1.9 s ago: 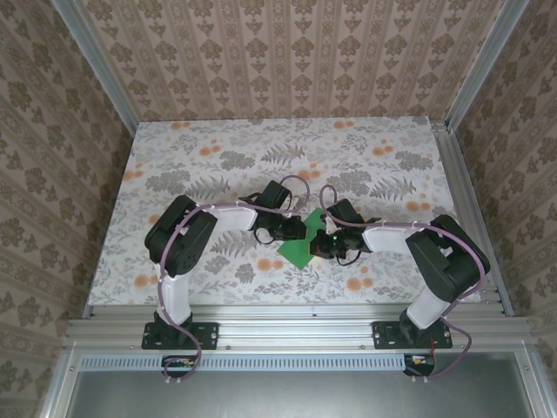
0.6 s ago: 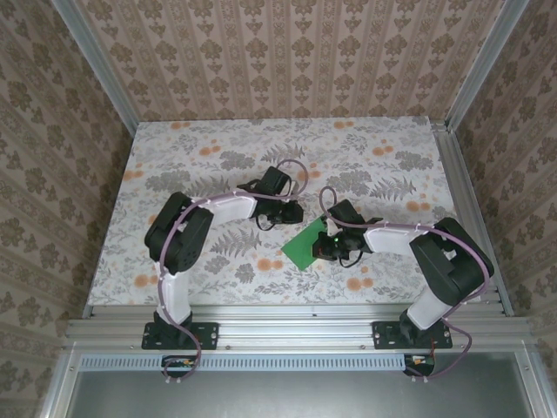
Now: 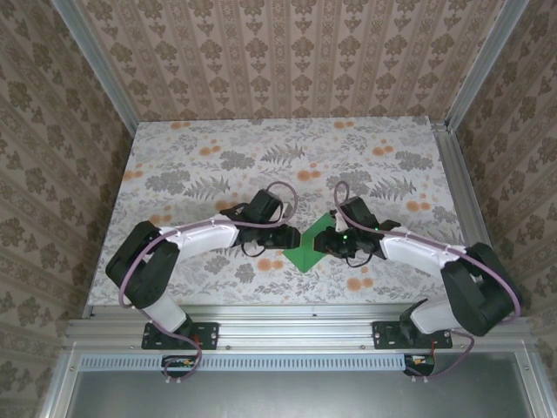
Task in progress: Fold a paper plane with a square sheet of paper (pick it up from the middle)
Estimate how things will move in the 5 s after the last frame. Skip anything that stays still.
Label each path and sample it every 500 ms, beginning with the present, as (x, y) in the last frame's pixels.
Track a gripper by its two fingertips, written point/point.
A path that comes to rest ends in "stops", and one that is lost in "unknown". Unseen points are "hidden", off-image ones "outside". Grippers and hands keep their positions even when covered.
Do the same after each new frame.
green paper sheet: (314, 242) (314, 242) (314, 242) (306, 236) (299, 226) (295, 222) stops
robot's left gripper: (287, 242)/(297, 242) (293, 250)/(303, 250) (286, 251)/(300, 251) (274, 241)/(287, 237) (276, 226)/(287, 220) (282, 222)/(292, 216) (289, 218)/(295, 213) (290, 218)/(294, 215) (290, 218)/(290, 217) stops
robot's right gripper: (314, 247)/(320, 250) (317, 250)/(325, 255) (308, 252)/(312, 254) (303, 242)/(303, 242) (295, 233)/(295, 234) (290, 227)/(291, 227) (290, 227)/(290, 227) (290, 227)/(290, 227) (290, 227)/(290, 228) (298, 233)/(305, 238) (288, 235)/(297, 245)

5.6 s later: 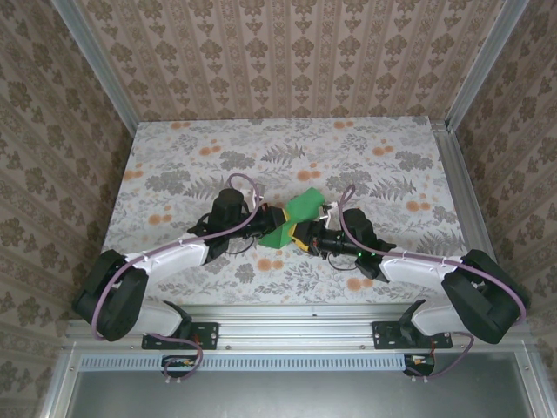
green paper sheet: (292, 219) (294, 218) (312, 219) (355, 214) (319, 229) (302, 234) (296, 235) stops
robot's left gripper: (287, 218)/(288, 217) (284, 221)/(287, 219) (273, 223)/(282, 218) (259, 222)/(272, 216) (246, 226)/(259, 219) (237, 238)/(250, 230) (253, 239)/(265, 234) (280, 239)/(288, 238) stops
robot's right gripper: (288, 233)/(291, 238) (289, 235)/(290, 236) (307, 237)/(308, 238) (347, 238)/(348, 238) (314, 245)/(317, 245) (279, 252)/(289, 251) (301, 240)/(314, 243) (319, 246)/(331, 251) (311, 245)/(318, 249) (307, 246)/(308, 247) (296, 243)/(296, 244)

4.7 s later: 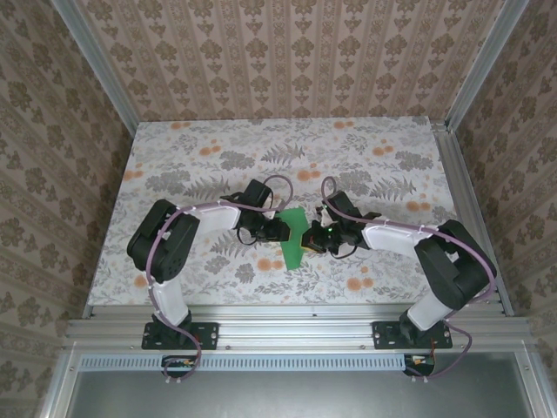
robot's left gripper: (282, 239)/(288, 239) (281, 239)/(287, 239) (281, 235)/(287, 234) (279, 229)/(284, 228) (279, 229)/(285, 229) (280, 230)/(285, 229) (280, 230)/(285, 229) (280, 230)/(285, 229) (280, 230)/(285, 229) (278, 229)/(284, 228) (278, 236)/(283, 236)
robot's right gripper: (301, 246)/(301, 246) (294, 241)/(294, 242) (292, 243)/(293, 243) (292, 242)/(292, 242) (290, 238)/(290, 239) (291, 242)/(292, 242) (291, 241)/(291, 241) (291, 241)/(291, 241) (287, 238)/(292, 242) (285, 237)/(291, 241) (290, 240)/(290, 241)

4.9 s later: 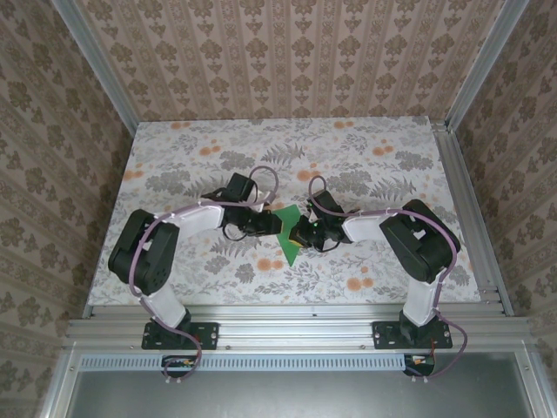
robot's left gripper: (277, 232)/(282, 232) (280, 242)/(285, 242) stops
robot's right gripper: (290, 240)/(291, 241) (290, 240)/(290, 241) (289, 240)/(290, 241) (292, 240)/(293, 241) (296, 243)/(296, 244) (303, 240)/(304, 240) (312, 233)/(312, 234) (302, 236)/(303, 237) (311, 231)/(311, 231) (301, 237)/(301, 237) (296, 249)/(296, 249)

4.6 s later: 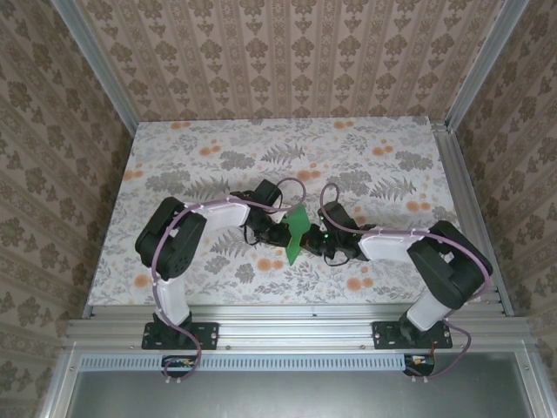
robot's right gripper: (300, 244)/(301, 245) (296, 249)/(296, 250) (297, 259)/(298, 259) (286, 255)/(287, 255) (284, 261)/(285, 261) (279, 270)/(279, 270) (290, 261)/(292, 262) (310, 240)/(317, 246) (307, 238)/(313, 244) (307, 239)/(310, 241) (304, 236)/(304, 236)

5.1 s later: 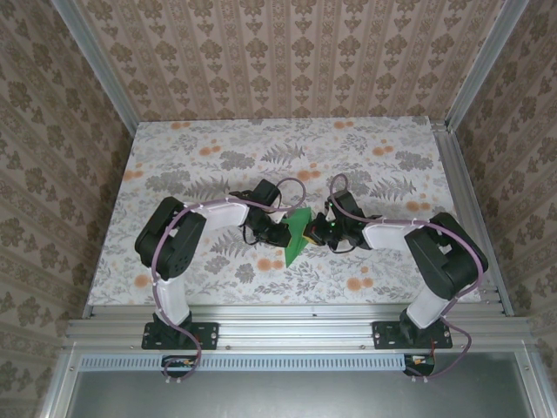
green paper sheet: (297, 234) (295, 233) (292, 232) (290, 232) (286, 230) (285, 231) stops
robot's left gripper: (284, 245)/(287, 246) (284, 245)/(286, 245) (284, 244)/(285, 245) (283, 244)/(284, 245) (280, 245)/(280, 245) (278, 244)/(278, 244) (277, 244)/(277, 244) (275, 235)/(275, 235) (273, 240)/(273, 240) stops
robot's right gripper: (303, 235)/(303, 236) (296, 235)/(297, 235) (290, 231)/(290, 231) (285, 233)/(286, 233) (283, 233)/(284, 233) (282, 234)/(282, 235) (279, 235)/(279, 235) (280, 235)/(280, 236) (280, 235)/(280, 236) (278, 234)/(278, 234) (275, 232)/(276, 233)

